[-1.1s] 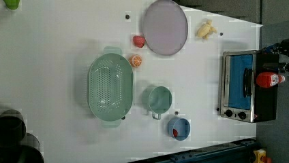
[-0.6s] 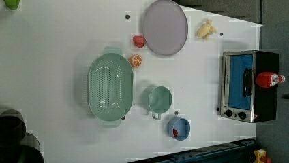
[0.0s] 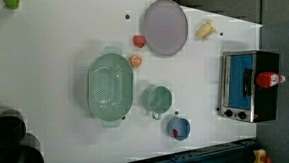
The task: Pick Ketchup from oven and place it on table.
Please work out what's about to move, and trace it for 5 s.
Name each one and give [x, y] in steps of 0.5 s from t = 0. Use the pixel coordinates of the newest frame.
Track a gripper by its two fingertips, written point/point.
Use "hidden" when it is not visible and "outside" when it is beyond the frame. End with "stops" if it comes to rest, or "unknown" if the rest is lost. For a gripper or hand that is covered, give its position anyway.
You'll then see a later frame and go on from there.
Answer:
red ketchup bottle: [270, 80] [270, 80] [270, 80] [269, 79] [271, 78] [280, 74] [288, 68] [281, 57] [229, 74] [212, 80] [195, 86]
black robot gripper: outside [279, 80]/[288, 98] [281, 70]/[281, 90] [270, 67]/[267, 88] [272, 68]/[268, 85] outside outside outside [217, 66]/[233, 81] [202, 73]/[215, 86] [186, 80]/[197, 91]

